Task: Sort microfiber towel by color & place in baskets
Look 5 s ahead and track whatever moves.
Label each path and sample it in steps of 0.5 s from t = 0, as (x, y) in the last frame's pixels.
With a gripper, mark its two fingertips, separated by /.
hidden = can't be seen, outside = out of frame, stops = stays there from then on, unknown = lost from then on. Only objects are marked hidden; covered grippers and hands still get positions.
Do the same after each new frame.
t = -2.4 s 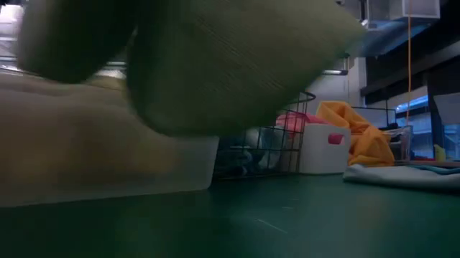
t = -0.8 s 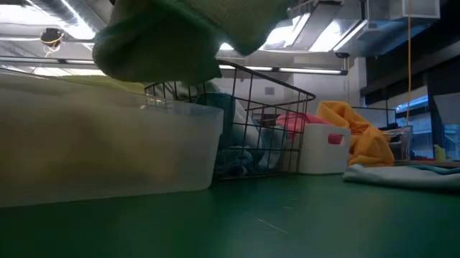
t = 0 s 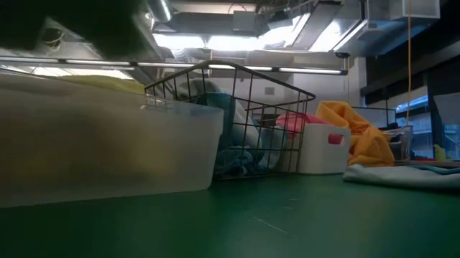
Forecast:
robot's right gripper: outside outside outside outside outside outside outside outside outside outside outside/(341, 21)

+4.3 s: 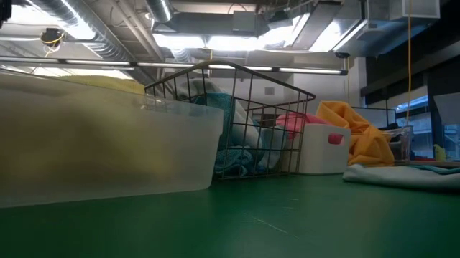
light blue microfiber towel: (408, 177) (408, 177) (408, 177) (408, 177) (408, 177) (408, 177) (409, 176) (407, 169) (396, 143) (313, 70) (214, 16)
robot's left gripper: outside outside outside (105, 16)/(94, 2) (115, 42)/(109, 33) (123, 56)/(113, 49) (128, 66)/(119, 59) stops
robot's right gripper: outside outside (382, 22)/(359, 39) (426, 94)/(401, 102) outside/(443, 128) outside/(440, 128) outside outside outside outside/(347, 1) outside

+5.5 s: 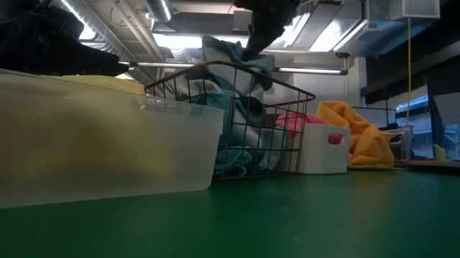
light blue microfiber towel: (237, 85) (241, 128) stops
robot's right gripper: (241, 57)/(240, 58) (231, 47)/(229, 49) outside/(239, 4) outside outside/(332, 0) (374, 17)/(365, 28) (373, 35)/(360, 46) (366, 58)/(354, 68) (363, 63)/(351, 73) (361, 67)/(350, 76) (361, 67)/(350, 77)

